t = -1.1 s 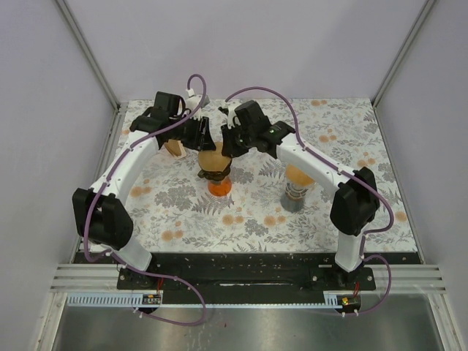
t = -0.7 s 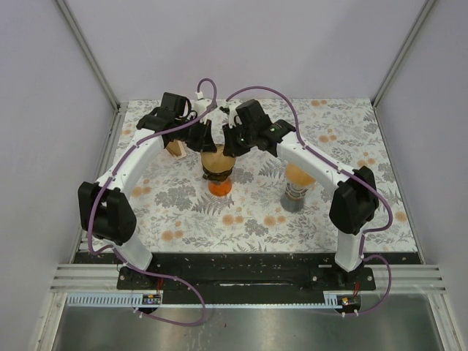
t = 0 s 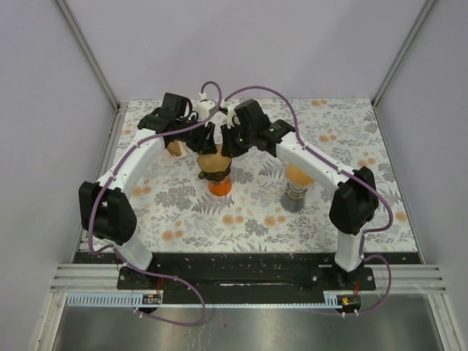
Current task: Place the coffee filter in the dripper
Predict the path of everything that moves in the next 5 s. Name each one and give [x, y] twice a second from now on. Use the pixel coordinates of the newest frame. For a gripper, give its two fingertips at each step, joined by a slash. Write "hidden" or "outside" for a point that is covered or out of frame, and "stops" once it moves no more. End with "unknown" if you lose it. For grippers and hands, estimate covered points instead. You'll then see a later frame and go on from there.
robot's left gripper: [212, 148]/[217, 151] [213, 153]/[213, 153] [210, 151]/[217, 156] [200, 137]/[209, 143] [198, 142]/[207, 147] [195, 145]/[205, 150] [176, 139]/[188, 141] [187, 155]/[197, 151] [184, 148]/[193, 143] [188, 153]/[196, 149] [195, 155]/[198, 154]
robot's right gripper: [222, 154]/[224, 153] [222, 154]/[223, 153] [222, 154]/[223, 154] [221, 157]/[227, 154] [216, 152]/[228, 145] [215, 140]/[229, 131] [204, 156]/[204, 156] [214, 168]/[214, 168] stops

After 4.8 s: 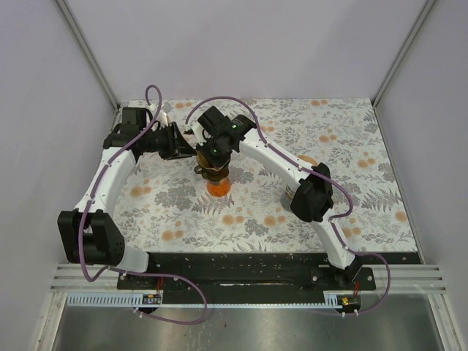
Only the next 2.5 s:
robot's left gripper: [193, 155]/[197, 153] [194, 155]/[197, 154] [193, 155]/[198, 154] [187, 152]/[196, 150] [151, 130]/[175, 129] [140, 152]/[164, 147]
robot's right gripper: [213, 169]/[213, 169] [211, 169]/[212, 168] [208, 160]/[211, 157] [211, 150]/[215, 146] [279, 115]/[305, 109] [352, 143]/[376, 155]

